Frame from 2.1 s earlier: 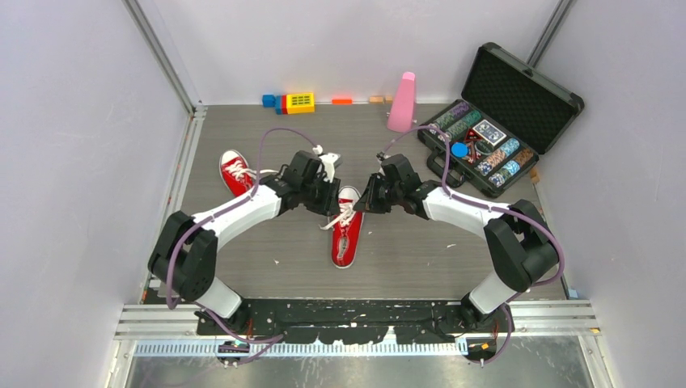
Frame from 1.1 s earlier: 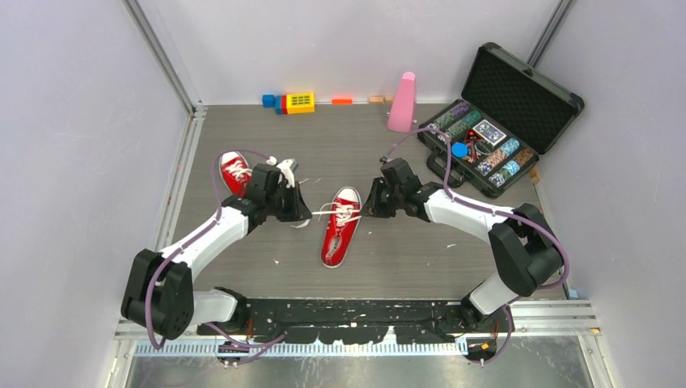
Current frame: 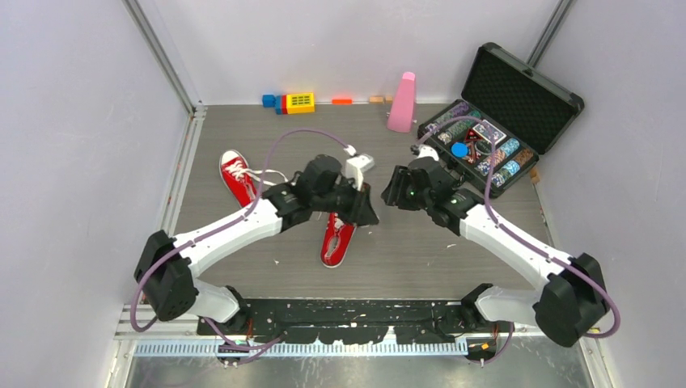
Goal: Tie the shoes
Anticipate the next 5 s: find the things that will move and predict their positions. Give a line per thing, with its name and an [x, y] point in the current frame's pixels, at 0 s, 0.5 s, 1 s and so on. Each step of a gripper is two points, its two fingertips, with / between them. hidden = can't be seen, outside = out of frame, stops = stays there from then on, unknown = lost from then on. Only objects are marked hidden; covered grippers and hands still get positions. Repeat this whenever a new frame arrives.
robot's left gripper: [375, 218]/[378, 221] [327, 202]/[347, 208] [311, 248]/[324, 248] [325, 249]/[332, 247] [335, 245]/[336, 244] [317, 212]/[329, 210] [314, 191]/[332, 195] [323, 199]/[335, 203] [325, 206]/[325, 206] [316, 211]/[316, 211] [317, 211]/[317, 211]
robot's right gripper: [384, 195]/[397, 197] [379, 206]/[396, 209] [360, 229]/[372, 228] [364, 226]/[364, 226] [375, 220]/[375, 220] [378, 217]/[378, 217] [376, 216]/[376, 216] [374, 215]/[374, 215] [375, 217]/[377, 217] [364, 207]/[376, 207] [336, 215]/[347, 211]

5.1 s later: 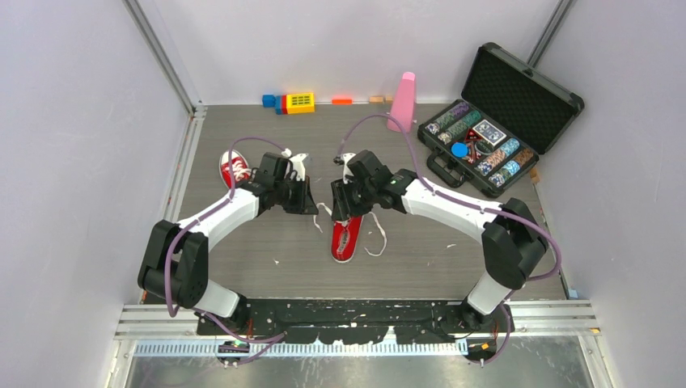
robot's left gripper: [317, 211]/[317, 211] [318, 211]/[318, 211] [314, 232]/[314, 232] [306, 230]/[328, 234] [318, 209]/[339, 221] [332, 210]/[344, 221] [336, 207]/[347, 217] [342, 214]/[342, 214] [342, 213]/[343, 214] [342, 214]/[343, 214] [336, 208]/[345, 217]

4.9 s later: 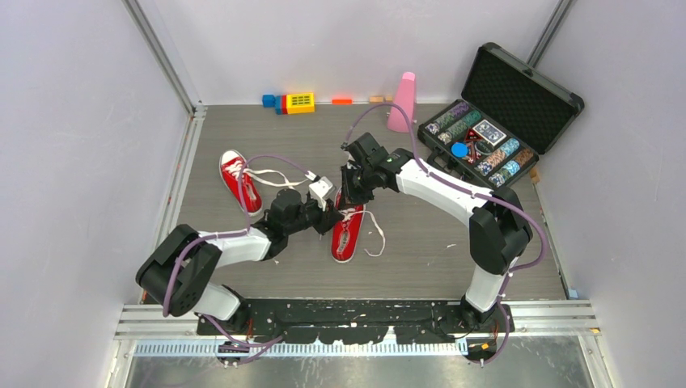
robot's right gripper: [341, 208]/[341, 208] [340, 210]/[340, 210] [341, 209]/[341, 209] [340, 208]/[340, 208] [341, 208]/[341, 208] [342, 209]/[342, 209] [342, 209]/[342, 209] [342, 209]/[342, 209] [342, 209]/[342, 209] [341, 207]/[347, 207] [363, 201]/[381, 206]

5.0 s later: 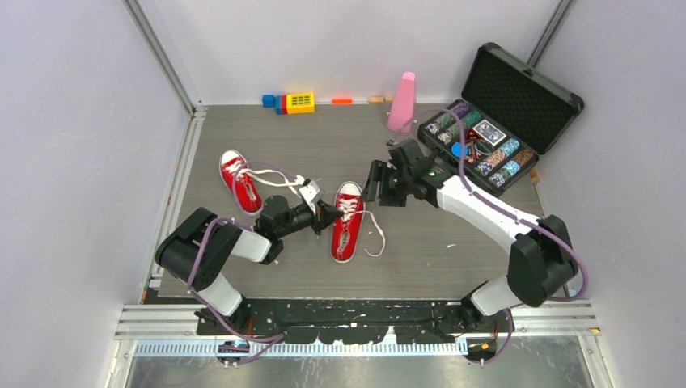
robot's right gripper: [360, 200]/[378, 203] [356, 202]/[368, 212] [363, 201]/[371, 213] [359, 205]/[367, 216] [358, 200]/[365, 212] [365, 204]/[368, 209] [370, 200]/[371, 200] [366, 199]/[372, 208] [365, 202]/[370, 212] [367, 201]/[367, 201] [363, 202]/[363, 202]

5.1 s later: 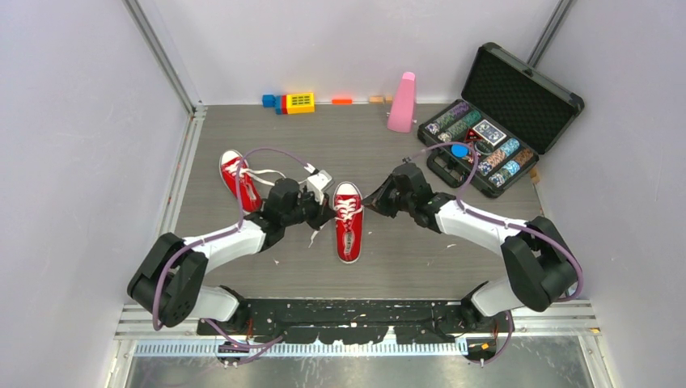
robot's right gripper: [364, 202]/[364, 202] [374, 210]/[374, 210] [355, 199]/[355, 199] [349, 197]/[350, 197] [352, 198]/[353, 198] stops

